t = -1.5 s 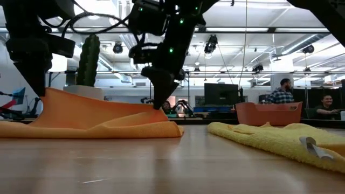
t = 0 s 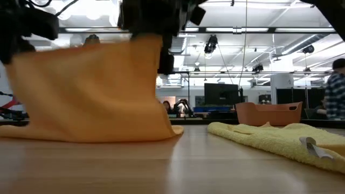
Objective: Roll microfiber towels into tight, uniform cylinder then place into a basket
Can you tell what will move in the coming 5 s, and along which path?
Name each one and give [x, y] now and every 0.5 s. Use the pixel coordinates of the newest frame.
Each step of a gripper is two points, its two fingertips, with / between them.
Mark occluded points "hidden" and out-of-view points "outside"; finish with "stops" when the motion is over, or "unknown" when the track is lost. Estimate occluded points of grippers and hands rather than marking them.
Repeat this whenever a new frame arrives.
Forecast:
orange microfiber towel: [90, 95] [93, 107] [95, 119] [99, 122] [100, 124] [99, 128] [99, 130] [101, 130] [103, 130] stops
robot's left gripper: [8, 65]/[8, 65] [30, 80]/[30, 80] [41, 103]/[41, 103] [55, 103]/[55, 103] [62, 106]/[62, 106] [66, 106]/[67, 107] [66, 100]/[68, 99] [74, 100]/[72, 95] [53, 129]/[51, 127] [50, 123]/[53, 119] [77, 84]/[81, 75]
robot's right gripper: [135, 45]/[135, 45] [166, 83]/[166, 83] [163, 100]/[163, 100] [173, 110]/[173, 110] [175, 115]/[176, 115] [177, 116]/[180, 116] [180, 101]/[183, 103] [152, 102]/[156, 106] [178, 133]/[180, 133] [197, 121]/[197, 121] [207, 92]/[207, 93]

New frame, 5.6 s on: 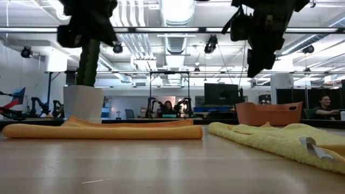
orange microfiber towel: [105, 130] [105, 130] [105, 130] [105, 130] [105, 130] [105, 130] [106, 130] [102, 130] [102, 130] [99, 131] [92, 131]
robot's left gripper: [116, 44]/[117, 41] [117, 40]/[117, 40] [67, 72]/[67, 72] [51, 96]/[50, 96] [42, 122]/[42, 122] [49, 127]/[49, 127] [54, 115]/[54, 115] [52, 89]/[52, 89] [61, 114]/[62, 114] [41, 134]/[41, 134] [61, 120]/[61, 120]
robot's right gripper: [249, 75]/[249, 77] [247, 77]/[246, 79] [229, 66]/[229, 68] [234, 44]/[236, 52] [223, 72]/[229, 78] [204, 103]/[206, 108] [189, 128]/[192, 131] [169, 107]/[175, 112] [164, 111]/[169, 115] [175, 124]/[181, 126] [148, 127]/[155, 129]

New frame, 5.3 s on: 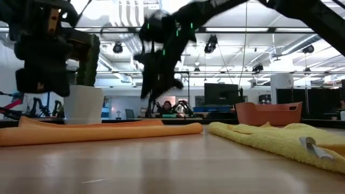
orange microfiber towel: [87, 131] [87, 131] [87, 132] [86, 133] [75, 135] [74, 136] [77, 135] [72, 135] [74, 133] [77, 131] [77, 131]
robot's left gripper: [67, 93]/[67, 93] [58, 98]/[58, 98] [72, 92]/[72, 92] [27, 144]/[27, 144] [12, 149]/[12, 149] outside [21, 139]/[21, 139] [23, 118]/[24, 118] [27, 114]/[28, 114] [29, 96]/[29, 96] [47, 66]/[47, 66]
robot's right gripper: [143, 96]/[149, 99] [160, 92]/[168, 96] [175, 120]/[183, 122] [168, 130]/[175, 132] [156, 128]/[162, 129] [168, 79]/[172, 82] [160, 93]/[165, 97] [157, 133]/[162, 133] [147, 128]/[150, 126] [158, 71]/[160, 73] [152, 68]/[146, 70]

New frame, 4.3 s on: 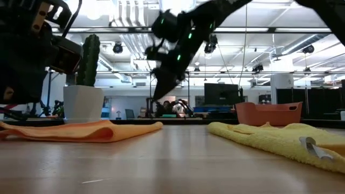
orange microfiber towel: [77, 131] [77, 131] [77, 131] [77, 131] [83, 123] [89, 115] [88, 104] [88, 105] [90, 105] [94, 108] [99, 108]
robot's left gripper: [34, 99]/[34, 99] [49, 73]/[49, 72] [44, 67]/[44, 67] [30, 81]/[30, 81] [18, 76]/[18, 76] [32, 53]/[32, 53] [69, 22]/[69, 21] [62, 61]/[57, 36] [59, 90]/[52, 67] [48, 116]/[41, 100] [44, 109]/[41, 98]
robot's right gripper: [155, 98]/[158, 97] [157, 57]/[154, 59] [135, 91]/[125, 89] [114, 127]/[104, 119] [114, 143]/[107, 136] [107, 82]/[107, 82] [116, 54]/[116, 54] [120, 60]/[120, 60] [127, 63]/[127, 63] [131, 68]/[131, 68] [137, 70]/[137, 70]

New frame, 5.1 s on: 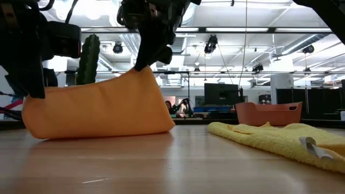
orange microfiber towel: [100, 108] [103, 89] [106, 90] [110, 104] [113, 118] [116, 124] [117, 125] [118, 126] [118, 128] [122, 129] [123, 130]
robot's left gripper: [44, 106]/[42, 99] [52, 59]/[52, 58] [42, 58]/[42, 58] [66, 79]/[66, 79] [63, 106]/[63, 106] [65, 118]/[65, 118] [74, 114]/[74, 114] [74, 115]/[74, 115] [72, 122]/[72, 122] [76, 123]/[76, 123] [75, 123]/[75, 124]
robot's right gripper: [138, 69]/[138, 69] [151, 54]/[151, 54] [155, 43]/[155, 43] [158, 78]/[158, 78] [156, 98]/[156, 98] [159, 111]/[159, 111] [159, 112]/[159, 112] [157, 118]/[157, 118] [156, 121]/[156, 121] stops

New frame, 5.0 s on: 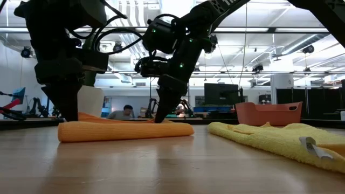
robot's left gripper: [75, 123]/[75, 124] [67, 118]/[67, 120] [60, 100]/[61, 101] [85, 74]/[86, 66] [99, 65]/[100, 63] [100, 36]/[100, 36] [107, 83]/[108, 80] [103, 97]/[104, 86] [100, 101]/[94, 92] [86, 117]/[76, 112] [80, 127]/[68, 122]
robot's right gripper: [157, 122]/[157, 122] [154, 113]/[156, 112] [161, 105]/[163, 105] [161, 84]/[161, 86] [180, 62]/[180, 62] [229, 81]/[229, 81] [254, 70]/[254, 70] [248, 70]/[248, 70] [232, 56]/[222, 60] [212, 88]/[194, 89] [187, 120]/[173, 116]

